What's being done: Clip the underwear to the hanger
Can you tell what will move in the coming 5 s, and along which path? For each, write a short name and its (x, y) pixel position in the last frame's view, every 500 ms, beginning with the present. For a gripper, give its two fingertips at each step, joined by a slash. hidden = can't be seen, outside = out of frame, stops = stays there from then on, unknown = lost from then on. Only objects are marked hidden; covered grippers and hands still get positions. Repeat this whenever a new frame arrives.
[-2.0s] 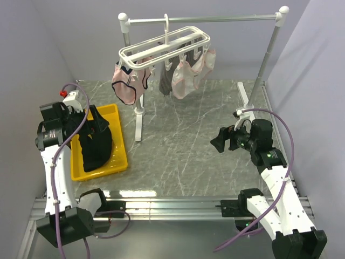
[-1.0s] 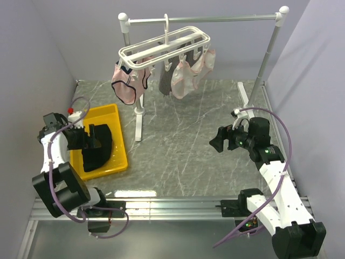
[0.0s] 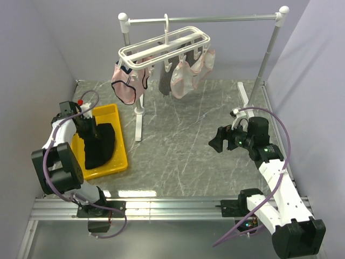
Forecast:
black underwear: (99, 145) (99, 145) (99, 145) (99, 145) (99, 145) (98, 143) (96, 142) (92, 138) (105, 129) (120, 142) (121, 139)
robot's left gripper: (97, 138)/(100, 138) (98, 133)/(106, 132) (92, 103)/(101, 104) (92, 130)/(102, 127) (94, 132)/(103, 128) (92, 135)/(101, 130) (96, 127)/(97, 126) (94, 117)/(94, 117) (97, 111)/(97, 111) (106, 115)/(106, 115) (110, 116)/(110, 116)
robot's right gripper: (209, 142)/(223, 137) (209, 142)/(222, 136) (204, 138)/(217, 130) (199, 141)/(211, 133) (199, 141)/(211, 133) (199, 141)/(212, 132) (200, 140)/(212, 132) (194, 136)/(205, 123) (168, 124)/(174, 101) (140, 129)/(143, 103) (114, 129)/(118, 110)

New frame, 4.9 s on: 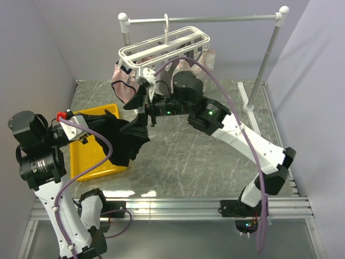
black underwear: (120, 138) (126, 143) (143, 141) (144, 149) (149, 142) (146, 149) (149, 144) (147, 142) (158, 160) (165, 164) (164, 163)
robot's left gripper: (109, 115)/(109, 115) (113, 115)/(114, 118) (113, 104)/(119, 124) (123, 113)/(127, 134) (123, 114)/(127, 134) (131, 115)/(133, 136) (135, 127)/(135, 127) (134, 129)/(134, 129) (140, 119)/(142, 144) (145, 130)/(144, 153) (149, 138)/(147, 163)
robot's right gripper: (120, 130)/(123, 108) (114, 121)/(114, 121) (133, 125)/(133, 125) (138, 125)/(138, 125) (140, 122)/(140, 122) (138, 127)/(138, 127) (143, 130)/(143, 130) (151, 120)/(151, 120) (158, 137)/(158, 137) (161, 147)/(161, 147) (160, 144)/(160, 144)

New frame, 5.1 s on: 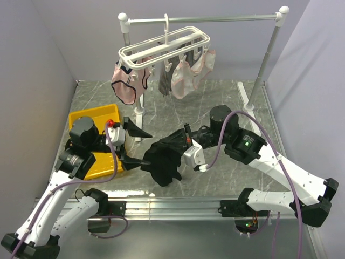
black underwear: (163, 163) (163, 165) (163, 162) (155, 145) (158, 150) (153, 145) (155, 144) (153, 140) (158, 141) (173, 145) (171, 160)
robot's left gripper: (152, 136)/(151, 161) (159, 141)/(157, 156) (161, 145)/(161, 145) (154, 132)/(154, 132) (156, 131)/(156, 131) (157, 131)/(157, 131) (159, 126)/(159, 126) (160, 122)/(160, 122) (159, 121)/(159, 121) (158, 137)/(161, 149) (166, 134)/(166, 155)
robot's right gripper: (159, 142)/(159, 142) (161, 146)/(161, 146) (163, 150)/(160, 139) (167, 142)/(170, 127) (163, 138)/(166, 127) (163, 145)/(165, 131) (158, 154)/(165, 137) (149, 144)/(159, 130) (157, 126)/(157, 126) (177, 118)/(177, 118) (171, 132)/(171, 132)

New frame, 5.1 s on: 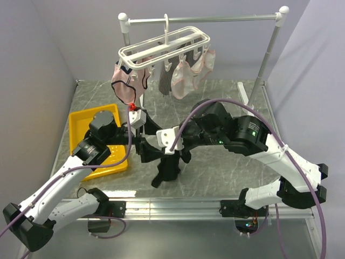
black underwear: (170, 163) (174, 162) (170, 161) (164, 153) (163, 154) (164, 151) (161, 153) (167, 146) (168, 144) (165, 145) (161, 143)
robot's left gripper: (167, 133)/(168, 153) (165, 136)/(167, 149) (166, 133)/(168, 154) (166, 133)/(168, 137) (169, 141)/(169, 141) (170, 140)/(170, 140) (172, 137)/(172, 137) (172, 132)/(172, 132) (172, 131)/(172, 131) stops
robot's right gripper: (171, 134)/(171, 134) (178, 138)/(178, 138) (170, 133)/(170, 133) (172, 131)/(172, 131) (178, 140)/(179, 118) (173, 154)/(173, 129) (165, 151)/(171, 128) (169, 131)/(174, 121) (172, 124)/(173, 123) (168, 131)/(175, 109) (167, 131)/(175, 111)

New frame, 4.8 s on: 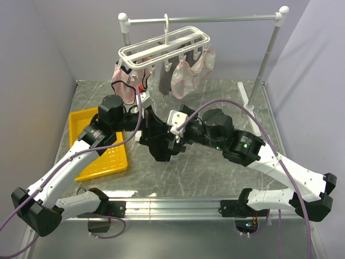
black underwear: (161, 143) (163, 144) (166, 148) (169, 140) (165, 130) (159, 126) (162, 123) (160, 123) (161, 124) (161, 124) (159, 121)
robot's left gripper: (171, 130)/(171, 130) (171, 127)/(171, 127) (170, 134)/(170, 134) (166, 126)/(168, 131) (136, 88)/(145, 98) (124, 77)/(129, 91) (129, 73)/(133, 88) (131, 66)/(135, 84) (135, 66)/(139, 83) (137, 69)/(139, 79) (140, 71)/(141, 76)
robot's right gripper: (166, 137)/(174, 114) (169, 129)/(173, 116) (173, 119)/(175, 111) (173, 113)/(173, 113) (166, 104)/(166, 104) (160, 97)/(160, 97) (161, 94)/(161, 94) stops

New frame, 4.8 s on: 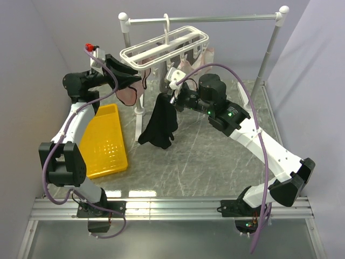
black underwear: (160, 124) (157, 119) (152, 112) (150, 108) (148, 110) (146, 111) (146, 111) (146, 111) (147, 109) (146, 110) (145, 111)
robot's left gripper: (140, 72)/(141, 77) (138, 69)/(140, 74) (138, 69)/(139, 73) (139, 69)/(140, 73) (139, 67)/(140, 71) stops
robot's right gripper: (161, 94)/(161, 94) (159, 90)/(159, 90) (151, 83)/(151, 83) (149, 76)/(149, 76) (148, 79)/(148, 79) stops

